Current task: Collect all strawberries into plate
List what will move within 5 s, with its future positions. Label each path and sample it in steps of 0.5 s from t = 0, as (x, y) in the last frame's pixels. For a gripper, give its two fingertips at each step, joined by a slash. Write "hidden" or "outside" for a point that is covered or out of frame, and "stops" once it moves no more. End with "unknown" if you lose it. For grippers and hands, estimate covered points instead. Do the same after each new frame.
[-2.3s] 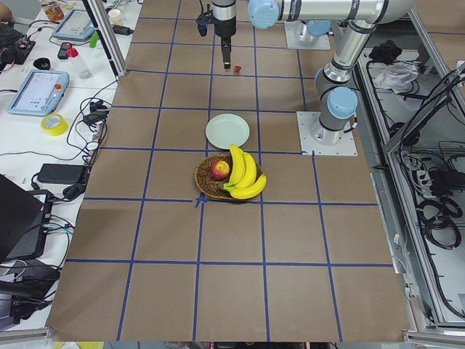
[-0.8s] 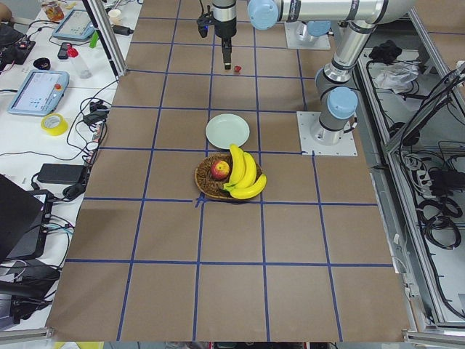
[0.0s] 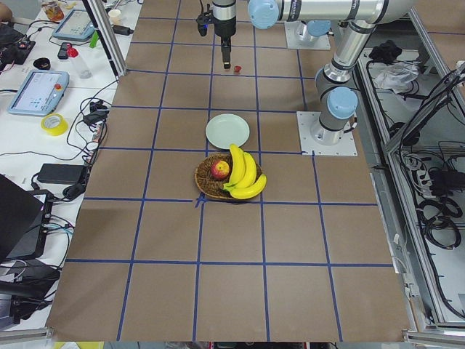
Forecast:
red strawberry: (238, 69) (238, 69) (238, 69) (238, 69) (238, 69) (238, 69) (236, 73) (233, 77) (232, 83) (232, 90) (232, 90)
robot's right gripper: outside outside (217, 31)/(221, 21) (224, 61)/(232, 52) (231, 70)/(239, 61) (234, 74)/(241, 65) (236, 74)/(240, 68) (230, 72)/(233, 69) (232, 87)/(232, 84) (232, 92)/(232, 88) (227, 72)/(228, 61)

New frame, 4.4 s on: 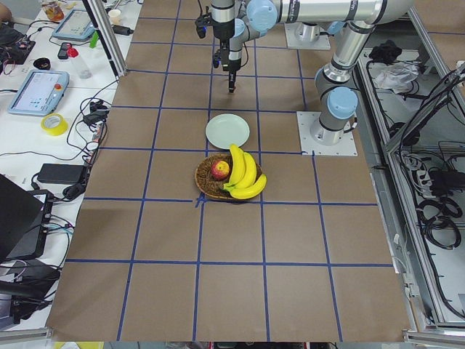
robot's right gripper: (232, 92)/(232, 89) (228, 78)/(229, 68) (229, 59)/(230, 49) (228, 63)/(229, 53) (228, 67)/(230, 58) (229, 71)/(230, 62) (228, 70)/(229, 66) (231, 76)/(232, 73) (237, 87)/(238, 83) (231, 84)/(234, 76) (221, 48)/(225, 38)

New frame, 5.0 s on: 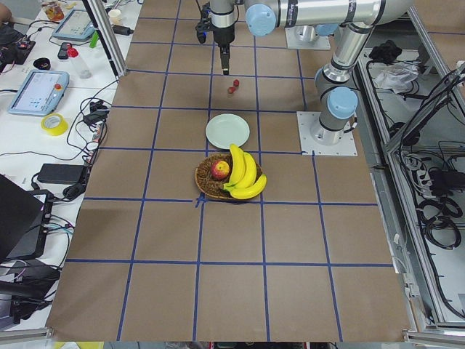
robot's right gripper: (221, 50)/(226, 41) (219, 25)/(223, 15) (227, 31)/(230, 22) (228, 34)/(231, 26) (228, 36)/(231, 29) (229, 37)/(231, 32) (229, 35)/(230, 32) (223, 42)/(224, 39) (223, 67)/(224, 63) (224, 83)/(225, 79) (224, 87)/(225, 82)

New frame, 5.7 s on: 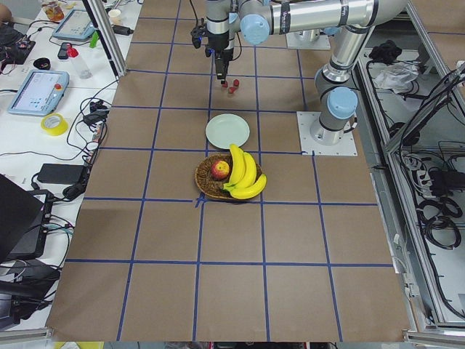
red strawberry: (232, 90) (232, 90) (232, 90) (232, 90) (232, 90) (232, 90) (232, 90) (232, 90) (228, 96) (222, 106) (215, 116)
robot's left gripper: (220, 80)/(220, 66) (220, 80)/(219, 65) (222, 82)/(222, 67) (224, 90)/(224, 75) (225, 92)/(225, 77) (227, 94)/(227, 82) (232, 98)/(231, 86) (233, 96)/(233, 89) (226, 92)/(225, 87) (213, 102)/(213, 98) (215, 120)/(215, 116)
robot's right gripper: (223, 84)/(226, 75) (218, 51)/(220, 42) (217, 3)/outside outside stops

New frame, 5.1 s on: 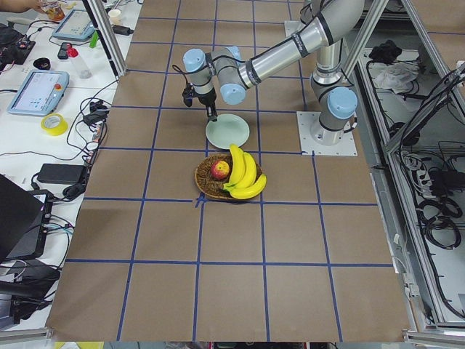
red strawberry: hidden hidden hidden hidden hidden (225, 84) (225, 84) (224, 83) (222, 81) (214, 98) (213, 112)
robot's left gripper: (216, 123)/(215, 118) (219, 131)/(218, 126) (222, 134)/(221, 125) (216, 127)/(214, 113) (215, 100)/(212, 87) (218, 84)/(216, 71) (223, 89)/(222, 75) (225, 90)/(224, 79) (222, 85)/(222, 80) (212, 93)/(212, 88) (219, 124)/(219, 118)

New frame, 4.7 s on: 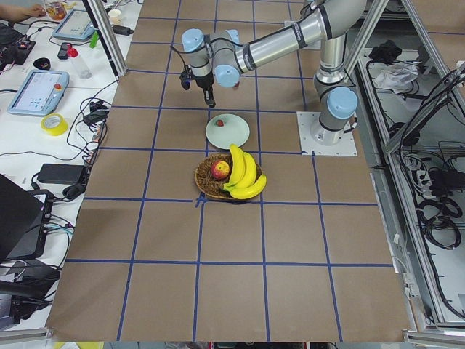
red strawberry: (236, 83) hidden hidden hidden hidden (236, 83) (236, 83) (236, 83) (234, 86) (228, 96) (222, 107)
red strawberry: (211, 104) (214, 117) (217, 130) (219, 138) stops
robot's left gripper: (212, 105)/(212, 100) (223, 129)/(222, 123) (225, 132)/(225, 126) (217, 123)/(215, 108) (220, 90)/(217, 77) (228, 84)/(225, 71) (234, 89)/(231, 76) (236, 89)/(234, 79) (236, 88)/(235, 83) (224, 90)/(223, 86) (217, 112)/(216, 107)

